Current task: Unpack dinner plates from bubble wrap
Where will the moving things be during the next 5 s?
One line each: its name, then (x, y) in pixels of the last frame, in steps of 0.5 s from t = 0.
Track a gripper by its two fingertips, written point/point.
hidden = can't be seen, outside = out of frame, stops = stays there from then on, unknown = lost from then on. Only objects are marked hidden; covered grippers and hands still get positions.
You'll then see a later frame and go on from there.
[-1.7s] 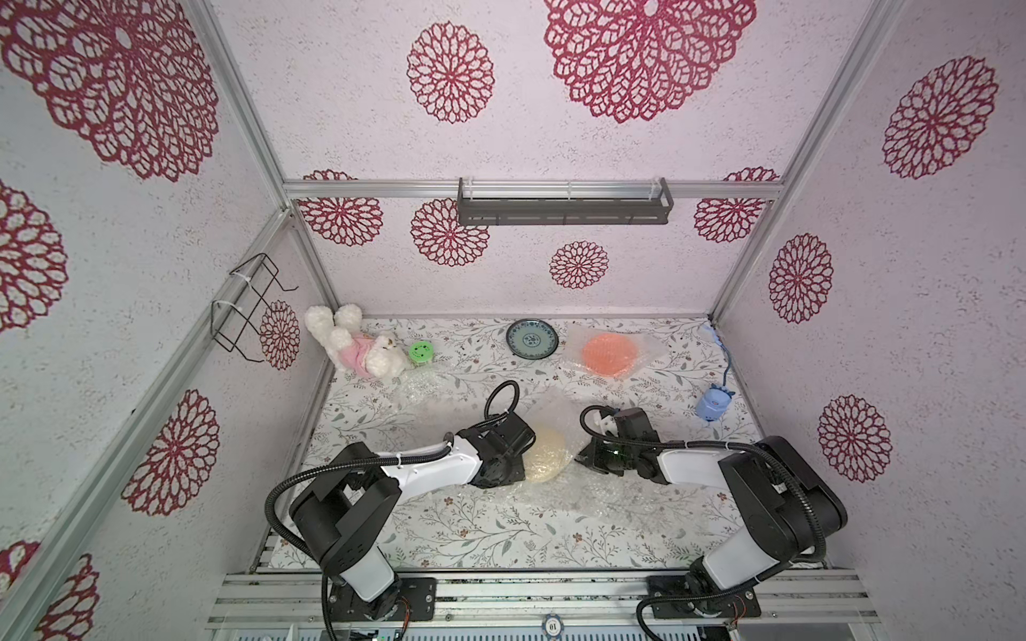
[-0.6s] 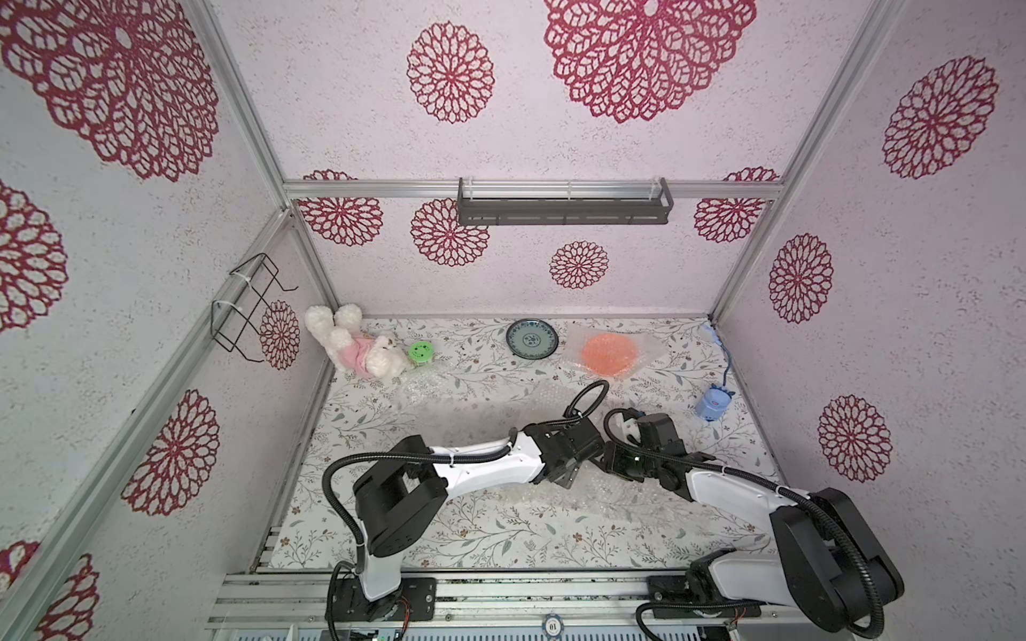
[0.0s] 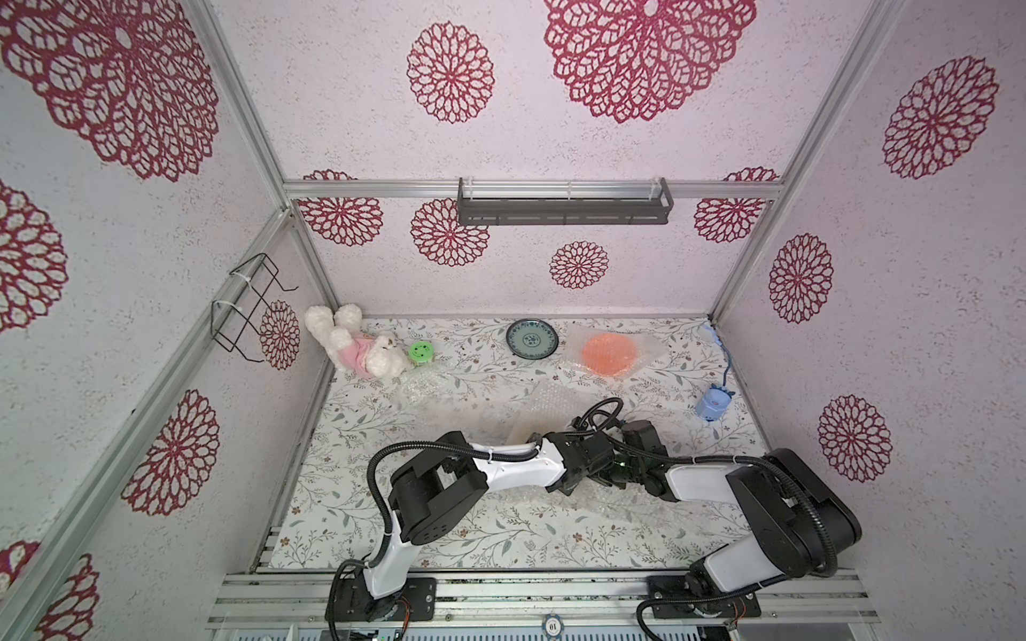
yellow plate: (539, 441) (536, 434) (535, 426) (539, 418) hidden (561, 413) (568, 422) (576, 431) (574, 434) (570, 432) (567, 428)
clear bubble wrap sheet: (553, 439) (550, 433) (549, 428) (556, 426) (571, 421) (588, 427) (596, 437) (605, 446) (600, 445) (594, 443) (590, 442)
robot's left gripper: (529, 448)/(560, 471) (521, 432)/(551, 452) (520, 430)/(531, 437) (510, 423)/(513, 425) (489, 399)/(494, 399) (544, 424)/(549, 423) (568, 437)/(572, 436) (563, 444)/(571, 441) (521, 439)/(558, 428) (457, 448)/(494, 434) (450, 471)/(486, 456)
robot's right gripper: (574, 468)/(577, 470) (574, 471)/(575, 472) (574, 473)/(575, 473) (567, 453)/(568, 453) (600, 429)/(602, 429) (667, 462)/(668, 463) (687, 469)/(688, 471) (682, 466)/(691, 484) (672, 423)/(697, 449) (611, 440)/(638, 458) (605, 427)/(631, 443)

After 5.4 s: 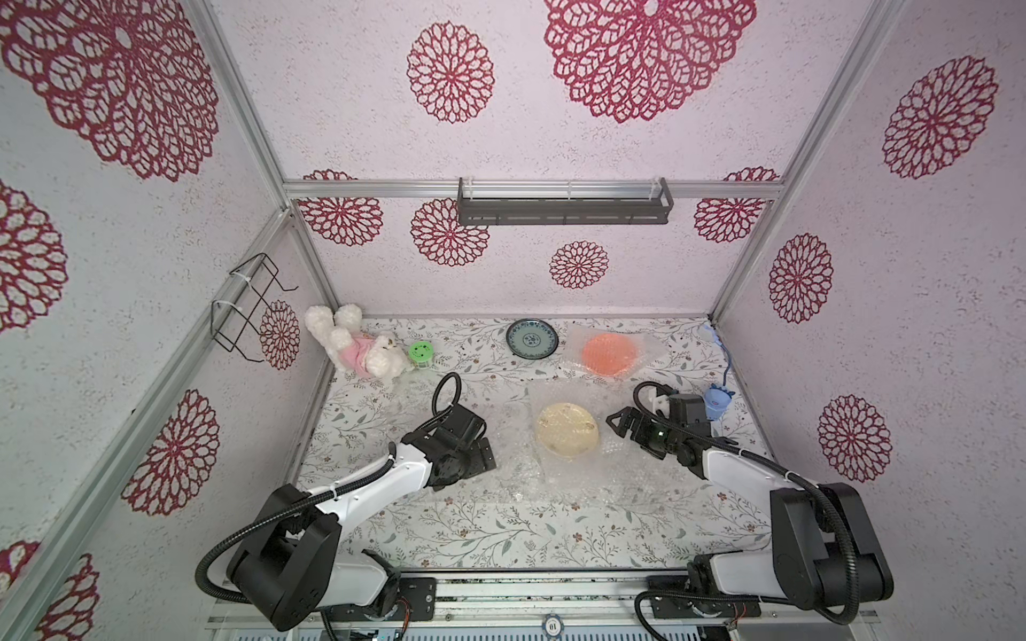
yellow plate: (567, 428) (567, 428) (567, 428) (567, 428) (577, 425) (592, 420) (601, 417) hidden hidden hidden hidden
clear bubble wrap sheet: (588, 442) (588, 442) (588, 442) (588, 442) (591, 435) (597, 424) (599, 424) (596, 440) (593, 444) stops
robot's left gripper: (452, 474)/(490, 459) (505, 444)/(545, 439) (534, 457)/(573, 456) (535, 462)/(573, 461) (529, 454)/(569, 452) (494, 453)/(533, 448) (479, 462)/(518, 455) (468, 469)/(507, 459) (458, 476)/(496, 462) stops
robot's right gripper: (607, 420)/(634, 436) (595, 425)/(610, 433) (589, 431)/(598, 436) (589, 433)/(592, 434) (595, 427)/(597, 428) (622, 410)/(625, 410) (645, 406)/(648, 406) (617, 404)/(619, 404) (586, 415)/(592, 412) (565, 423)/(573, 419) (544, 433)/(563, 425)

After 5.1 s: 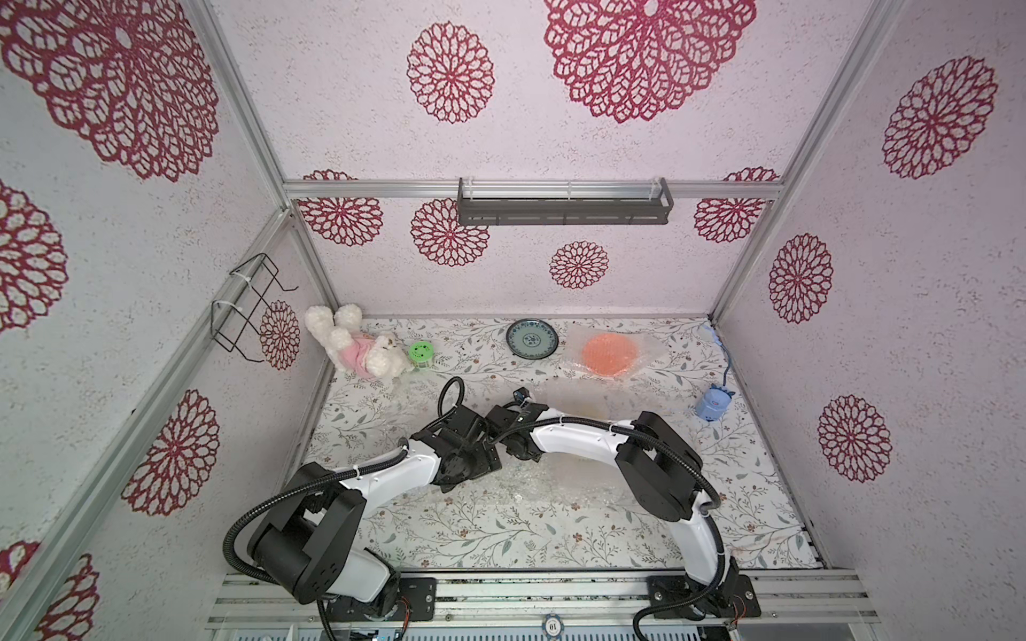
robot's left gripper: (460, 478)/(496, 462) (473, 457)/(508, 443) (548, 449)/(586, 445) (549, 464)/(587, 462) (549, 463)/(587, 461) (550, 463)/(587, 460) (546, 466)/(584, 463) (551, 453)/(586, 451) (564, 475)/(584, 475) (565, 479)/(584, 479) (546, 472)/(572, 470)
robot's right gripper: (539, 437)/(561, 427) (544, 421)/(581, 415) (610, 453)/(631, 460) (612, 449)/(627, 454) (603, 447)/(616, 451) (609, 449)/(614, 451) (603, 447)/(604, 448) (602, 424)/(618, 429) (586, 433)/(605, 436) (593, 429)/(594, 430) (595, 422)/(597, 422)

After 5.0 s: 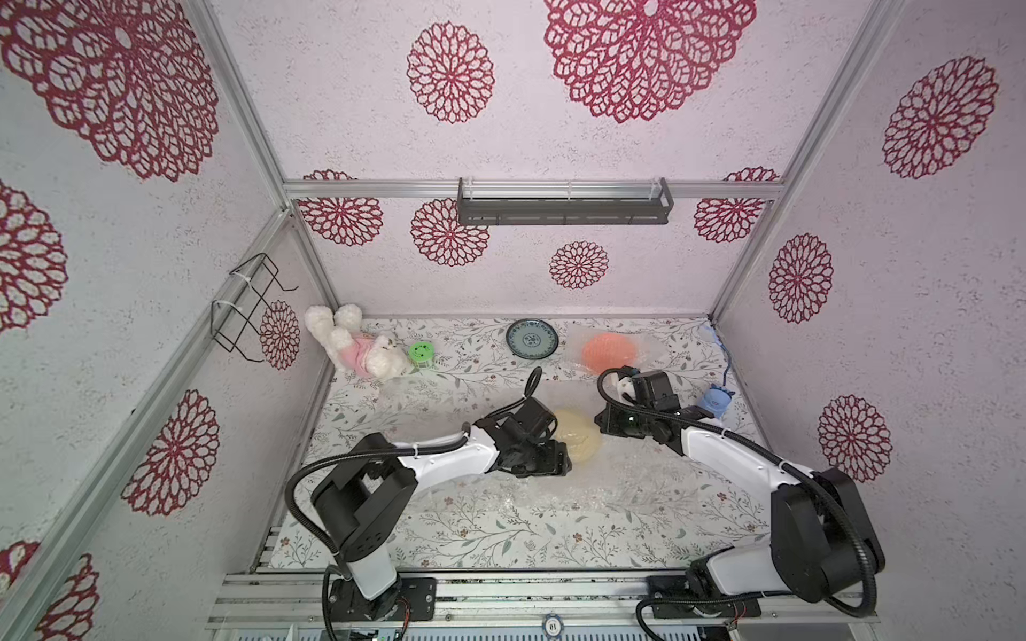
robot's left gripper: (543, 469)/(571, 467) (547, 462)/(577, 458) (551, 469)/(579, 466) (554, 469)/(581, 465) (552, 465)/(581, 460) (526, 444)/(559, 435) (471, 454)/(506, 436) (473, 442)/(509, 428) (531, 434)/(572, 439) (528, 456)/(561, 457) (529, 458)/(556, 458)
robot's right gripper: (595, 420)/(597, 420) (592, 442)/(607, 445) (580, 452)/(597, 455) (585, 453)/(586, 453) (584, 429)/(585, 430) (561, 423)/(562, 423) (501, 453)/(508, 451) (512, 419)/(536, 415) (582, 419)/(606, 425) (576, 432)/(596, 442) (569, 423)/(581, 430)

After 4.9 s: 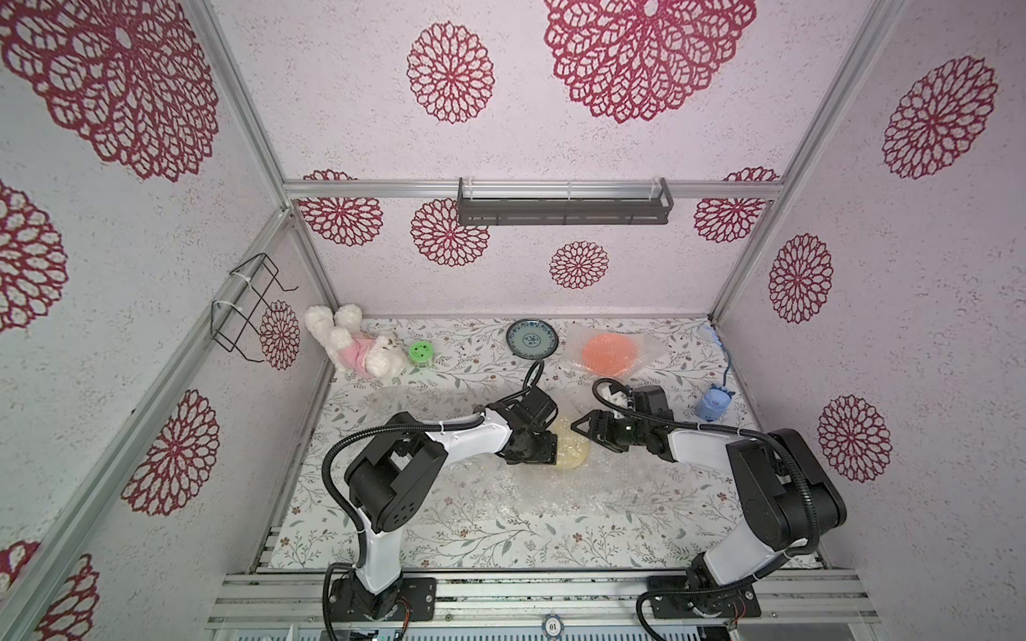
clear bubble wrap sheet: (566, 457) (563, 455) (550, 454) (522, 459) (514, 460) (513, 461) (516, 471) stops
robot's left gripper: (529, 459)/(556, 458) (516, 461)/(550, 458) (434, 432)/(472, 416) (404, 451)/(441, 428) (396, 451)/(432, 425) (412, 441)/(445, 416) (504, 452)/(538, 439) (517, 446)/(550, 433) (515, 451)/(548, 438) (521, 452)/(551, 435) (531, 437)/(552, 420)
robot's right gripper: (571, 427)/(588, 436) (556, 411)/(556, 412) (472, 395)/(473, 395) (393, 441)/(406, 441) (376, 434)/(402, 429) (413, 422)/(441, 413) (552, 407)/(577, 414) (556, 427)/(580, 435) stops

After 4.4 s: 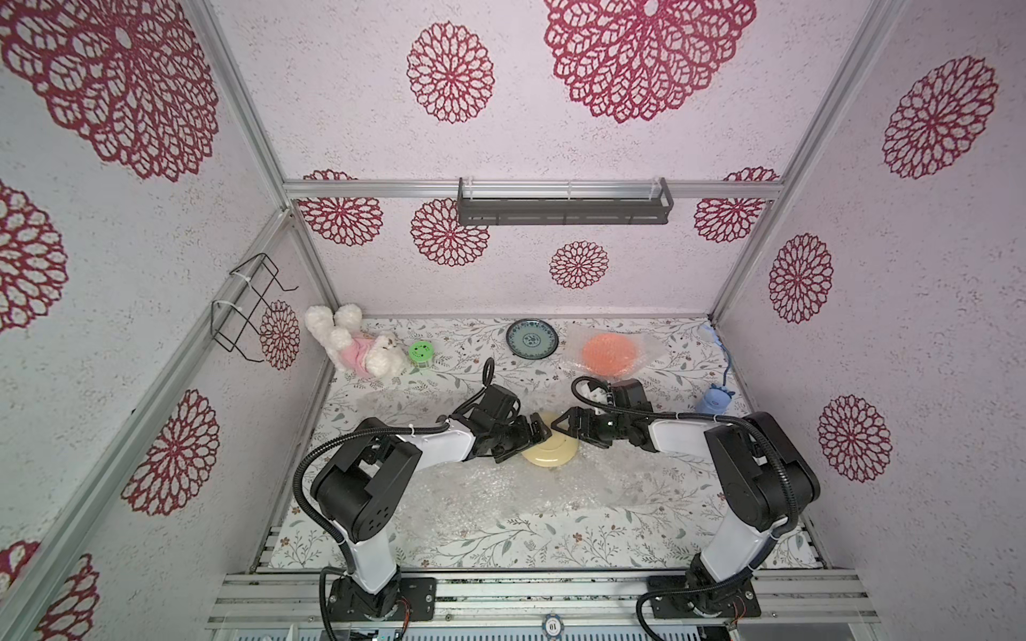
yellow plate: (548, 442) (549, 437) (551, 431) (550, 425) (545, 420) (537, 420) (523, 445) (528, 451) stops
robot's left gripper: (521, 450)/(552, 434) (528, 440)/(552, 422) (536, 435)/(547, 425) (546, 423)/(549, 420) (552, 414)/(554, 412) (541, 416)/(545, 416) (544, 447)/(547, 449) (549, 463)/(569, 473) (527, 442)/(566, 449) (480, 481)/(505, 467) (482, 490)/(507, 472)
robot's right gripper: (551, 427)/(574, 435) (551, 426)/(573, 434) (551, 426)/(573, 435) (559, 420)/(579, 433) (572, 416)/(591, 434) (592, 418)/(613, 441) (598, 404)/(626, 420) (609, 414)/(640, 430) (591, 416)/(619, 428) (548, 449)/(566, 451) (551, 446)/(559, 447)

